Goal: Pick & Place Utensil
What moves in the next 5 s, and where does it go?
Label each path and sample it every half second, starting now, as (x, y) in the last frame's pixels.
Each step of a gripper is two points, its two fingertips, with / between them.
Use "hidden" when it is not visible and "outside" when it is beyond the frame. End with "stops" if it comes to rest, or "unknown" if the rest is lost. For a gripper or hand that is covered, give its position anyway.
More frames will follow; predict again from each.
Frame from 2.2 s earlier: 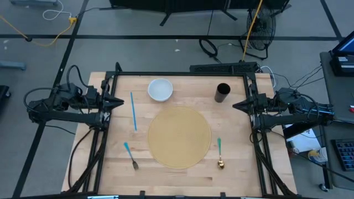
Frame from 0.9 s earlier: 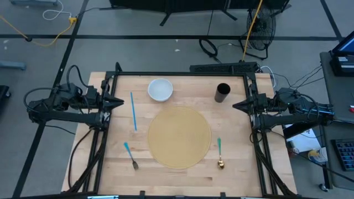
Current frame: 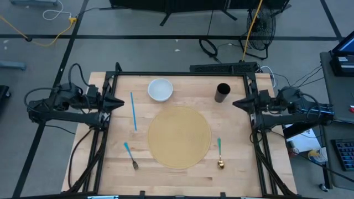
robot's left gripper: (126, 102)/(125, 104) (130, 101)/(130, 103) (149, 109)/(149, 110) (149, 82)/(152, 85) (147, 73)/(152, 76) (148, 74)/(152, 77) (149, 79)/(153, 82) (151, 83)/(155, 86) (152, 84)/(153, 84) (153, 84)/(153, 84) (151, 78)/(151, 79)
robot's right gripper: (232, 103)/(232, 103) (229, 103)/(229, 103) (219, 109)/(219, 109) (216, 111)/(216, 108) (216, 116)/(215, 109) (216, 119)/(215, 112) stops

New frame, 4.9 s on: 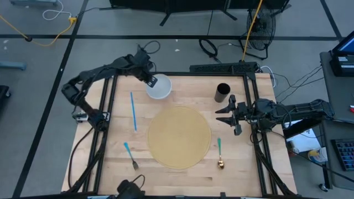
white bowl: (159, 86) (156, 90) (164, 105) (168, 117) (171, 128) (169, 135) (165, 137) stops
robot's left gripper: (152, 79)/(152, 80) (150, 81)/(150, 81) (159, 94)/(159, 95) (167, 107)/(167, 107) (171, 119)/(171, 120) (166, 123)/(166, 123) (164, 124)/(164, 124) (164, 126)/(164, 126) (165, 123)/(166, 128) (155, 110)/(157, 116) (129, 125)/(133, 129)

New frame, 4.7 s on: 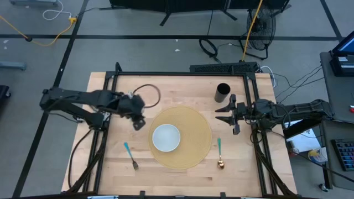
blue-handled fork: (131, 156) (131, 156) (131, 156) (131, 156) (131, 156) (131, 156) hidden hidden hidden (132, 151) (133, 147)
robot's left gripper: (140, 112)/(144, 118) (129, 138)/(134, 141) (127, 153)/(133, 154) (129, 151)/(135, 150) (130, 153)/(136, 152) (126, 153)/(133, 152) (130, 155)/(136, 154) (133, 154)/(133, 154) (133, 152)/(133, 152) (133, 147)/(133, 147) (133, 144)/(133, 144)

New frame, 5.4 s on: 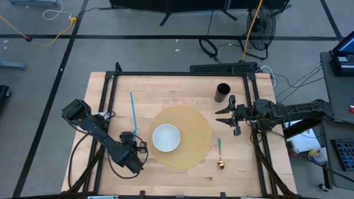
blue-handled fork: (133, 144) (139, 134) (145, 124) (152, 118) (161, 118) (164, 120) (165, 124) (166, 126) (166, 127) (166, 128) (168, 134)
robot's left gripper: (132, 142)/(132, 142) (141, 135)/(141, 135) (146, 122)/(147, 122) (158, 115)/(158, 115) (165, 115)/(165, 115) (167, 118)/(167, 118) (168, 123)/(168, 123) (168, 123)/(168, 123) stops
robot's right gripper: (216, 119)/(215, 114) (216, 119)/(215, 114) (216, 117)/(215, 112) (215, 110)/(216, 105) (214, 111)/(214, 106) stops

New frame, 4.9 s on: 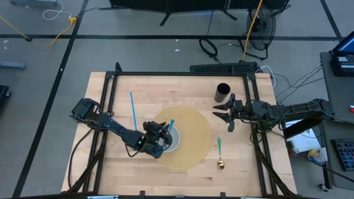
robot's left gripper: (167, 123)/(170, 124) (165, 118)/(169, 121) (146, 111)/(149, 115) (150, 137)/(150, 143) (146, 121)/(145, 127) (140, 102)/(141, 107) (143, 109)/(144, 114) stops
robot's right gripper: (213, 112)/(213, 107) (213, 116)/(213, 111) (209, 127)/(208, 123) (204, 134)/(204, 129) (200, 138)/(200, 132) (201, 131)/(203, 126) (205, 126)/(208, 122) (215, 130)/(218, 127) (220, 134)/(224, 132) (220, 147)/(224, 145) (219, 150)/(223, 149)

